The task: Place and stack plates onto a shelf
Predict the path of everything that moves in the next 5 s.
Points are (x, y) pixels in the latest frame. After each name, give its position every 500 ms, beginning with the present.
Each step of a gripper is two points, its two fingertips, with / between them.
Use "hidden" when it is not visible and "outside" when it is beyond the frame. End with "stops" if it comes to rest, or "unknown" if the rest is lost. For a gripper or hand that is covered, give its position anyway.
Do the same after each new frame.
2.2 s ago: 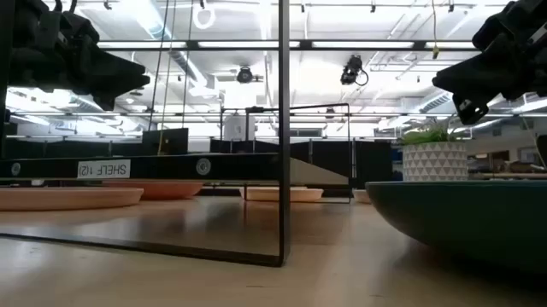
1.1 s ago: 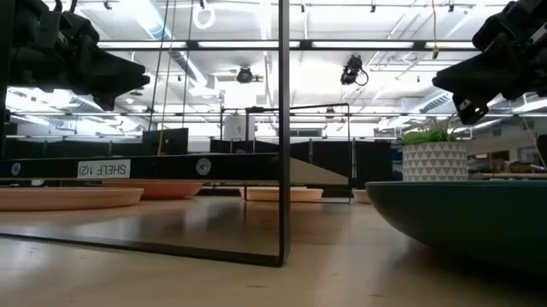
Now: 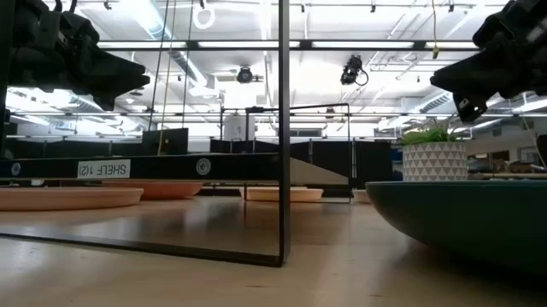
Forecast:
small beige plate: (405, 197) (405, 197) (405, 197) (405, 197) (405, 197) (405, 197) hidden (412, 141) (325, 130) (297, 141) (290, 158)
robot's left gripper: (149, 89)/(145, 80) (149, 89)/(146, 76) (151, 75)/(148, 62) (151, 71)/(148, 59) (151, 74)/(149, 62) stops
robot's right gripper: (432, 76)/(429, 81) (425, 22)/(423, 27) (397, 92)/(398, 94) (394, 151)/(396, 148) (408, 197)/(409, 190) (411, 203)/(411, 197) (424, 204)/(424, 204) (413, 142)/(413, 142) (328, 96)/(327, 96) (288, 153)/(287, 152) (333, 127)/(330, 128)

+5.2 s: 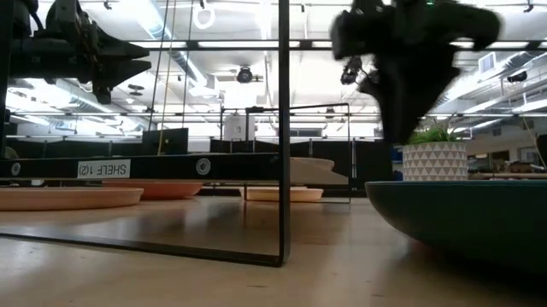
pink plate: hidden hidden hidden (429, 131) (313, 85) (232, 99) (214, 127) (209, 142) stops
dark green plate: (496, 225) (496, 225) (496, 225) (496, 225) (496, 225) (496, 225) (496, 225) (497, 225) (499, 225) (501, 225) (489, 148)
robot's left gripper: (151, 73)/(149, 62) (150, 66)/(149, 56) (149, 62)/(148, 52) (149, 63)/(148, 53) (150, 65)/(148, 53) (150, 69)/(149, 57) (150, 69)/(149, 58) (150, 66)/(148, 54) stops
robot's right gripper: (401, 143)/(389, 146) (416, 182)/(416, 184) (436, 203)/(436, 199) (460, 132)/(460, 132) (379, 80)/(378, 80) (331, 128)/(330, 127) (321, 138)/(311, 132) (399, 130)/(380, 133) (448, 172)/(417, 179) (495, 206)/(476, 209) (445, 165)/(444, 165)

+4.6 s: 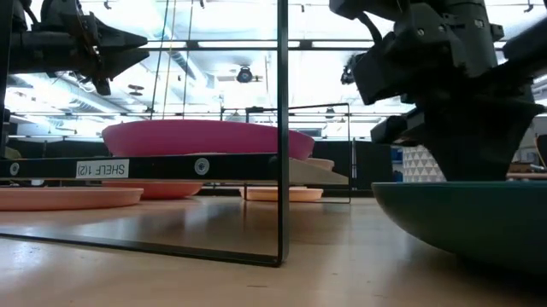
pink plate: (209, 142) (209, 142) (209, 142) (216, 142) (223, 142) stops
dark green plate: (502, 225) (487, 136) (340, 82) (292, 99) (245, 116) (225, 123) stops
robot's right gripper: (491, 206)/(480, 208) (435, 149)/(434, 150) (339, 86)/(339, 87) (268, 102)/(268, 103) (256, 107)/(257, 113) (327, 127)/(326, 132) (521, 125)/(499, 132) outside outside outside outside

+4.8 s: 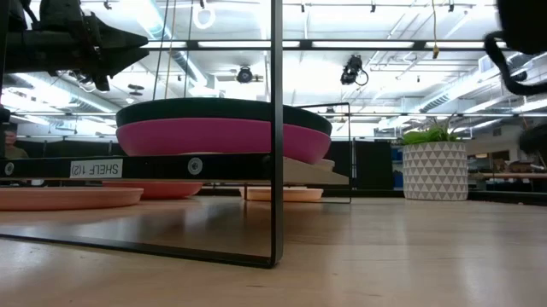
pink plate: (224, 141) (224, 141) (230, 141) (234, 142) (233, 142) (228, 141) (216, 140) (209, 140) stops
dark green plate: (224, 122) (224, 122) (230, 124) (235, 125) (234, 125) (228, 124) (216, 123) (210, 123) stops
blue plate: hidden (466, 104) hidden hidden (235, 107) (229, 106) (217, 104) (211, 104) stops
robot's left gripper: (149, 60)/(148, 50) (149, 61)/(148, 51) (151, 70)/(150, 59) (151, 73)/(150, 62) (151, 73)/(150, 62) (151, 74)/(150, 63) (151, 73)/(150, 62) (151, 72)/(150, 61) (147, 62)/(148, 51) (168, 110)/(174, 104) (159, 157)/(167, 157)
robot's right gripper: outside (453, 99)/(453, 99) (318, 83)/(318, 83) (279, 120)/(280, 125) (314, 99)/(315, 104) (353, 139)/(351, 146) (338, 131)/(337, 140) (374, 155)/(369, 155) (344, 143)/(341, 141) (357, 145)/(354, 142) (362, 153)/(358, 150)

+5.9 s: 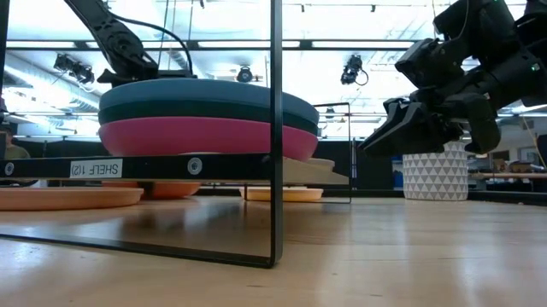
large orange plate: (150, 188) (143, 149) (182, 78) (206, 43) (208, 60) (209, 78) (209, 89) stops
small peach plate: (65, 199) (65, 199) (65, 199) (65, 199) (65, 199) (65, 199) (65, 199) (65, 199) (65, 199) (64, 198) (66, 183)
robot's left gripper: (144, 200)/(149, 204) (151, 157)/(151, 157) (208, 56)/(209, 55) outside (236, 5)/outside (229, 54)/(232, 49) (172, 111)/(172, 111) (121, 167)/(122, 168) (122, 191)/(121, 192) (111, 202)/(107, 204) (92, 191)/(91, 191)

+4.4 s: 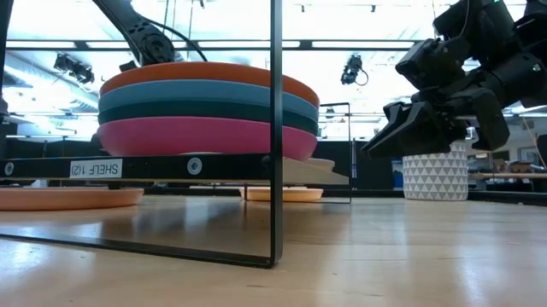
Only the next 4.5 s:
small peach plate: (65, 199) (60, 197) (89, 126) (202, 31) (241, 56) (281, 80) (278, 114) (280, 132) (285, 157) (285, 157)
robot's left gripper: (117, 199)/(113, 201) (91, 200)/(90, 200) (116, 127)/(115, 127) (180, 79)/(181, 78) (167, 87)/(168, 86) (223, 107)/(224, 106) (233, 133)/(234, 132) (238, 140)/(242, 138) (246, 139)/(250, 136) (255, 169)/(255, 168)

